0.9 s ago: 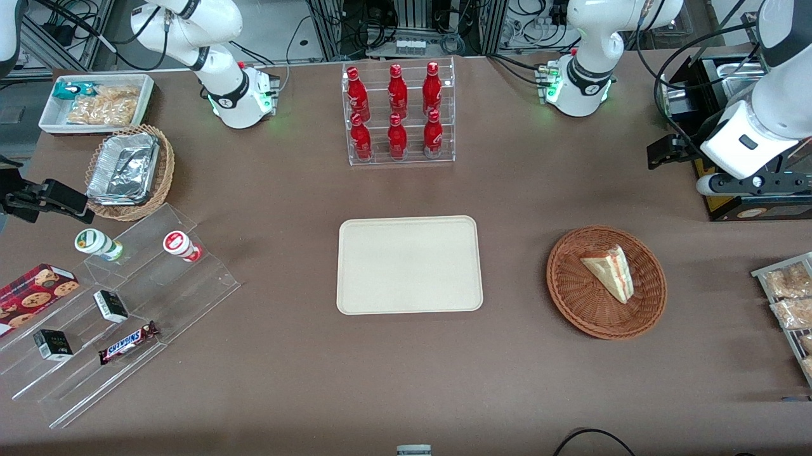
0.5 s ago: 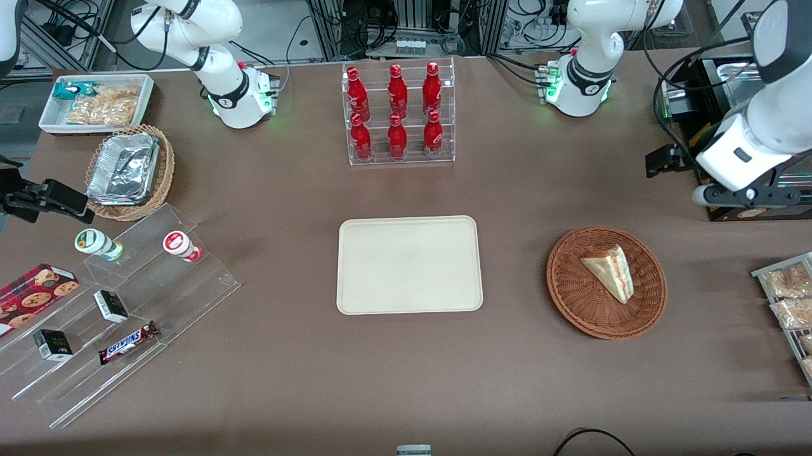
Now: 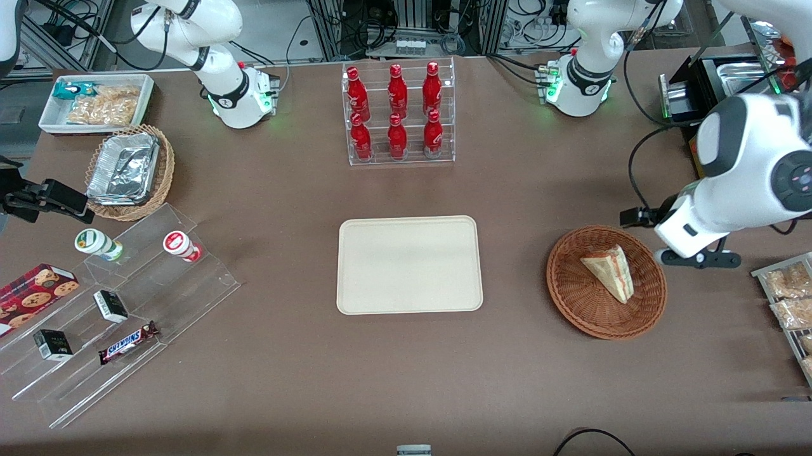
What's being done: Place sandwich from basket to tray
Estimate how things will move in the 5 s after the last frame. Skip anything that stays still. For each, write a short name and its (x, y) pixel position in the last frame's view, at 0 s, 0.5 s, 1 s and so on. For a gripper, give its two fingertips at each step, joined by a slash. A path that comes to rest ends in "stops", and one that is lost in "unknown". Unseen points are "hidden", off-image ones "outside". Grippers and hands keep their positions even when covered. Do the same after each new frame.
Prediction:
wedge sandwich: (610, 271) (610, 271) (610, 271) (610, 271) (604, 271) (571, 270) (502, 269) (435, 265) (410, 264) stops
gripper: (626, 224)/(670, 225) (613, 252)/(651, 251) (609, 263)/(640, 249) (604, 269)/(631, 252) (601, 265)/(615, 257) (586, 261)/(592, 260) (501, 250)/(506, 250) (431, 250)/(436, 250) (411, 250)/(416, 250) (401, 252)/(426, 250) (461, 239)/(499, 228)

